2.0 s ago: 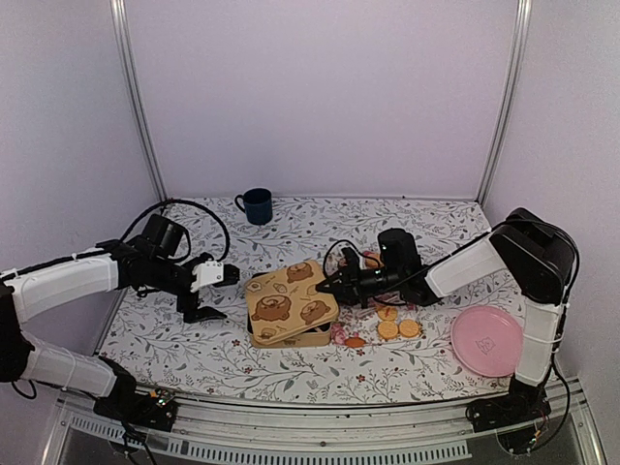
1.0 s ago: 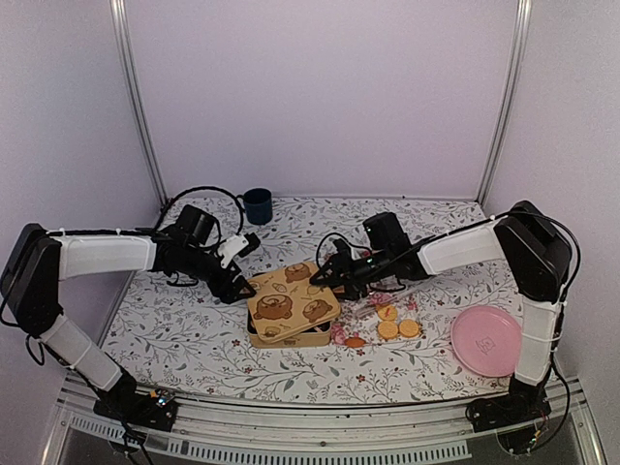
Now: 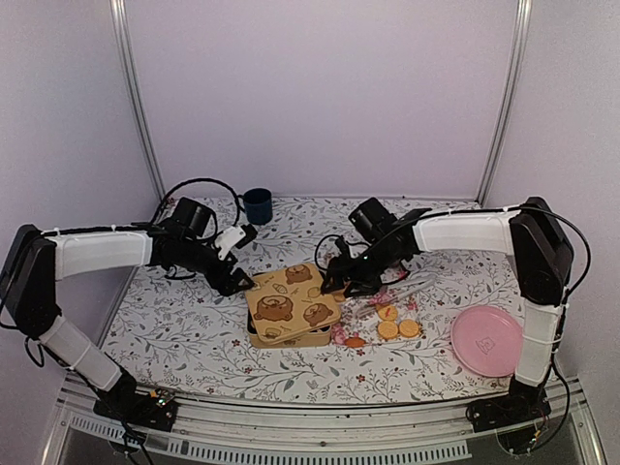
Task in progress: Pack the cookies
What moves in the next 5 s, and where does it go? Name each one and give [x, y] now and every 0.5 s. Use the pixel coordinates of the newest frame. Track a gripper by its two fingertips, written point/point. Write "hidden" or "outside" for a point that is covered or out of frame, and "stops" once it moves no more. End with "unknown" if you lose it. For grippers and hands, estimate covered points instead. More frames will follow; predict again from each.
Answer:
robot's left gripper: [235, 263]/[252, 285] [231, 270]/[245, 288] [241, 288]/[252, 299] [246, 281]/[256, 290] [250, 274]/[259, 283] [245, 264]/[256, 273] [241, 265]/[251, 278] [247, 285]/[255, 297] [252, 283]/[261, 294] [248, 273]/[255, 284] [235, 290]/[243, 301]
robot's right gripper: [322, 291]/[345, 296] [318, 298]/[341, 299] [314, 311]/[338, 310] [307, 321]/[332, 319] [305, 324]/[331, 320] [306, 308]/[332, 305] [312, 299]/[336, 297] [318, 286]/[338, 287] [322, 285]/[340, 286] [331, 290]/[350, 291] [352, 310]/[357, 311]

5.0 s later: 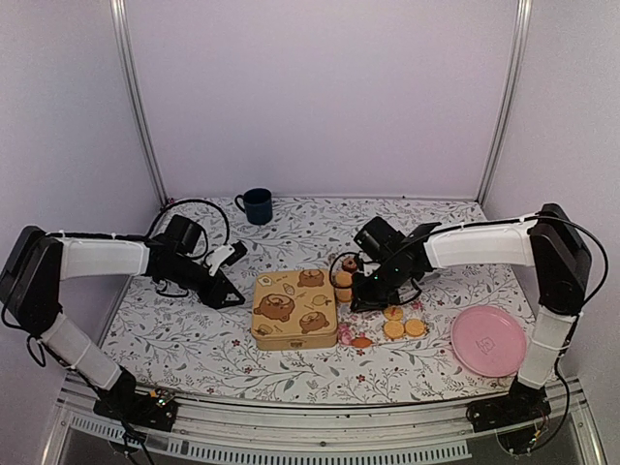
robot's left gripper: [235, 290]/[243, 301] [240, 292]/[249, 303] [242, 288]/[252, 300] [249, 289]/[258, 301] [247, 283]/[256, 295] [243, 270]/[252, 282] [256, 276]/[265, 286] [261, 274]/[269, 285] [238, 255]/[248, 272] [238, 303]/[244, 321] [247, 293]/[254, 308]
robot's right gripper: [352, 310]/[357, 311] [334, 322]/[335, 322] [350, 314]/[350, 314] [329, 296]/[329, 296] [326, 322]/[326, 322] [316, 288]/[316, 288] [325, 285]/[325, 285] [337, 282]/[338, 282] [331, 284]/[347, 289] [318, 296]/[337, 301] [317, 294]/[337, 299]

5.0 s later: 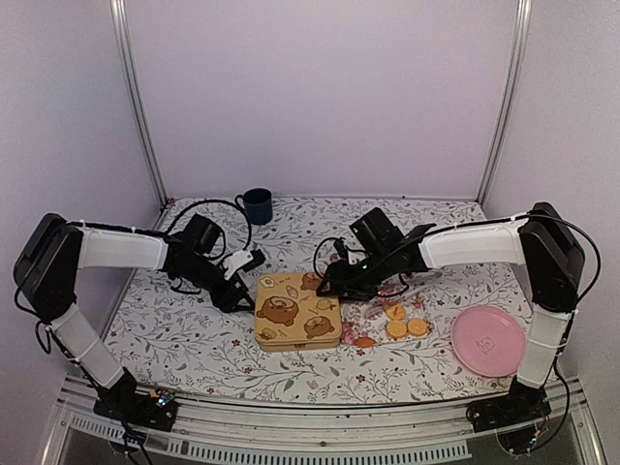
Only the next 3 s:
robot's left gripper: [247, 292]/[255, 308] [244, 284]/[253, 299] [225, 282]/[235, 300] [187, 252]/[208, 265] [157, 249]/[183, 256] [157, 238]/[186, 249] [153, 245]/[183, 256]
robot's right gripper: [317, 294]/[337, 299] [321, 290]/[336, 293] [325, 285]/[342, 288] [348, 236]/[383, 244] [454, 238]/[488, 248] [494, 251]/[527, 260] [476, 238]/[508, 242]

